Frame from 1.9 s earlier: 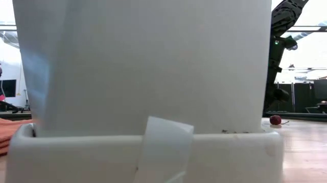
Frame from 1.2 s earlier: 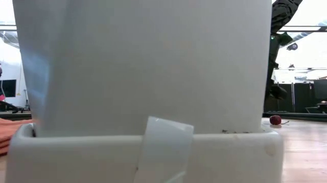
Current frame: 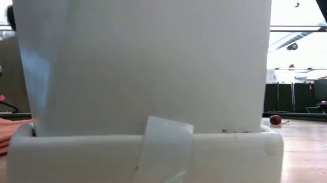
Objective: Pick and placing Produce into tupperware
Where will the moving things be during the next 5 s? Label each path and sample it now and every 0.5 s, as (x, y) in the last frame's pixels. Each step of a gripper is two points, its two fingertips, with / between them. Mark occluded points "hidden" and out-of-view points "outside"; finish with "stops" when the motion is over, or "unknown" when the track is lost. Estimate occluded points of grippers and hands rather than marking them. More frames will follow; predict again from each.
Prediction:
right gripper: outside outside outside (251, 103)/(259, 103) (253, 96)/(260, 96) (253, 90)/(259, 90) (252, 91)/(258, 91) (250, 92)/(256, 92) (247, 93)/(253, 93) (242, 94)/(248, 94) (240, 94)/(246, 94)

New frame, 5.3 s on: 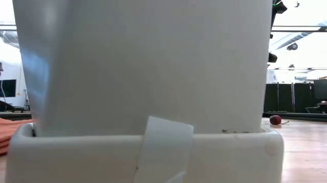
right gripper: (239, 94)/(245, 94) (239, 94)/(245, 94) (244, 82)/(250, 82) (248, 62)/(255, 62) outside outside outside outside outside outside outside

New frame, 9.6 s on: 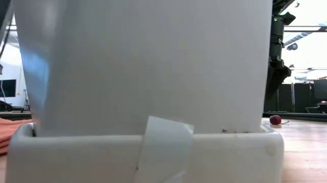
right gripper: (263, 101)/(268, 102) (264, 101)/(269, 101) (270, 98)/(275, 99) (282, 101)/(288, 103) (281, 118)/(288, 118) (269, 120)/(282, 120) (273, 123)/(281, 121) (275, 125)/(280, 123) outside outside outside

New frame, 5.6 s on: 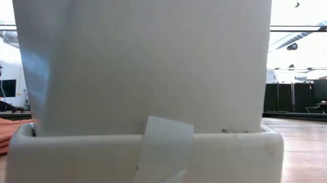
right gripper: outside outside outside outside outside outside outside outside outside (255, 64)/(265, 64) (248, 81)/(256, 85)

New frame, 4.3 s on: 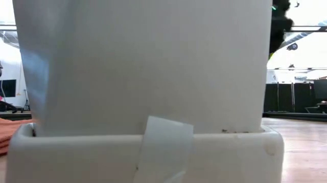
right gripper: (258, 57)/(268, 56) (251, 74)/(260, 77) (246, 94)/(254, 96) (234, 112)/(244, 113) (219, 119)/(231, 119) (212, 117)/(225, 117) (217, 99)/(230, 99) outside outside outside outside

